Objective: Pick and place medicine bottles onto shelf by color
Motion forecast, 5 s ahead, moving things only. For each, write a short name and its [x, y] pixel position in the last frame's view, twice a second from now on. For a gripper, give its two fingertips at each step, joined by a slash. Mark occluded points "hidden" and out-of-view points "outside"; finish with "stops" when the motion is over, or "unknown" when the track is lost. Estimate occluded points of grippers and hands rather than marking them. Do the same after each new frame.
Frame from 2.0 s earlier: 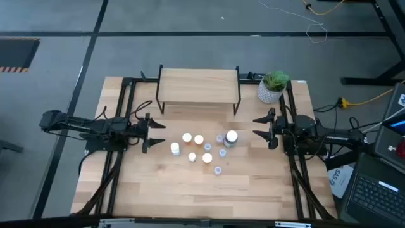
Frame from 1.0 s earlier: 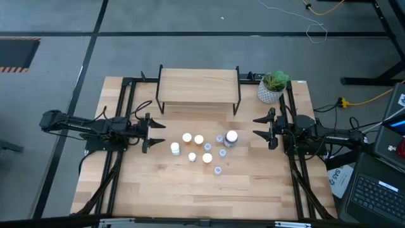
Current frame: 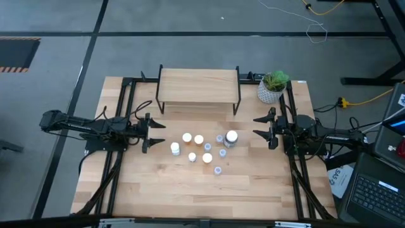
large white-capped bottle with green label: [230, 139] [230, 139] [230, 139] [230, 139] [230, 139] [230, 139] [230, 139] [230, 139] [228, 133] [226, 128] [224, 117]
robot's right gripper: [253, 131]/[253, 121] [265, 126]/[263, 115] [244, 133]/[244, 123] [232, 139]/[231, 129] [228, 140]/[226, 129] [231, 141]/[230, 131] [233, 142]/[231, 129] [232, 143]/[231, 130] [230, 141]/[231, 128] [230, 138]/[230, 129] [225, 120]/[227, 110]

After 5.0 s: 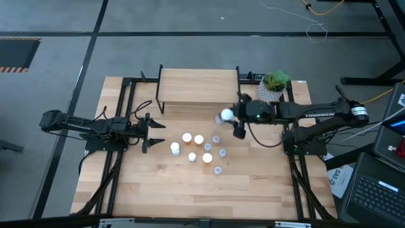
large white-capped bottle with green label: [224, 117] [227, 82] [229, 78] [230, 75] [229, 75] [230, 74] stops
robot's left gripper: [166, 128]/[166, 140] [166, 128]/[166, 140] [166, 128]/[166, 140] [166, 128]/[166, 140] [166, 128]/[166, 140] [166, 128]/[166, 140] [166, 128]/[166, 140] [166, 128]/[166, 140] [166, 128]/[166, 140] [166, 127]/[166, 139] [164, 114]/[165, 126]
robot's right gripper: [225, 120]/[227, 110] [226, 85]/[231, 76] [226, 75]/[231, 68] [227, 72]/[233, 63] [223, 89]/[226, 78] [228, 88]/[232, 78] [228, 82]/[233, 74] [218, 113]/[220, 103] [216, 142]/[217, 130] stops

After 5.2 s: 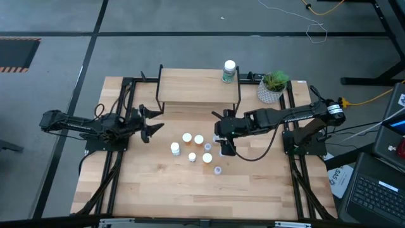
white medicine bottle: [175, 149] [175, 149] [175, 149] [175, 149] [177, 146] [171, 87] [170, 74] stops
robot's left gripper: [163, 113]/[164, 124] [170, 127]/[169, 140] [175, 140]/[173, 152] [178, 140]/[177, 152] [179, 141]/[179, 147] [170, 81]/[173, 88] [169, 68]/[172, 73] [168, 64]/[174, 71] [175, 56]/[181, 65] [175, 118]/[171, 128] [160, 124]/[156, 135]
robot's right gripper: [216, 141]/[216, 129] [214, 141]/[215, 129] [213, 141]/[215, 129] [213, 141]/[215, 129] [213, 141]/[215, 129] [213, 141]/[215, 129] [212, 140]/[214, 129] [212, 140]/[215, 129] [212, 140]/[215, 129] [214, 144]/[217, 133] [208, 158]/[209, 147]

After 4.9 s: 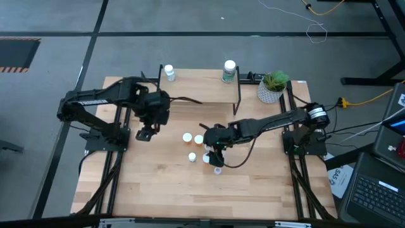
orange pill bottle with white cap: [207, 159] [207, 159] [207, 159] [206, 158] [205, 156] hidden [209, 76] [211, 78] [211, 81] stops
robot's left gripper: [161, 123]/[157, 134] [154, 116]/[151, 127] [153, 116]/[151, 127] [153, 115]/[151, 127] [154, 115]/[152, 127] [154, 115]/[152, 127] [154, 115]/[153, 127] [155, 115]/[153, 126] [155, 115]/[153, 126] [156, 115]/[155, 126] [178, 120]/[176, 131]
robot's right gripper: [207, 155]/[209, 145] [207, 164]/[207, 152] [206, 164]/[207, 153] [206, 163]/[207, 154] [204, 151]/[204, 141] [211, 92]/[214, 83] [208, 78]/[211, 72] [210, 80]/[213, 73] [209, 83]/[212, 75] [206, 75]/[210, 66] [227, 108]/[229, 99]

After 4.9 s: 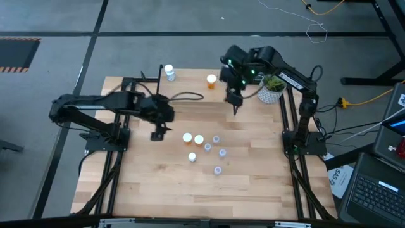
orange pill bottle with white cap: [187, 139] [187, 139] [187, 139] hidden hidden hidden hidden [167, 85] stops
robot's left gripper: [174, 118]/[173, 129] [185, 127]/[183, 138] [190, 133]/[188, 142] [192, 133]/[190, 143] [192, 133]/[189, 143] [188, 129]/[187, 136] [179, 89]/[179, 97] [167, 85]/[169, 91] [170, 86]/[171, 93] [168, 83]/[171, 93] [175, 78]/[178, 89]
robot's right gripper: [224, 103]/[226, 93] [239, 123]/[241, 112] [243, 133]/[245, 124] [241, 137]/[243, 127] stops

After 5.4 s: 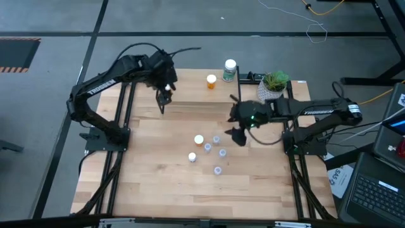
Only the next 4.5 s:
orange pill bottle with white cap: [199, 141] [199, 141] [199, 141] hidden hidden hidden hidden [202, 76] stops
robot's left gripper: [170, 82]/[172, 94] [149, 91]/[151, 103] [140, 89]/[143, 102] stops
robot's right gripper: [225, 133]/[228, 123] [200, 145]/[201, 133] [196, 144]/[197, 133] [198, 145]/[199, 135] [198, 144]/[199, 135] [193, 131]/[195, 122] [192, 83]/[196, 74] [200, 77]/[204, 70] [200, 77]/[203, 70] [198, 79]/[201, 72]

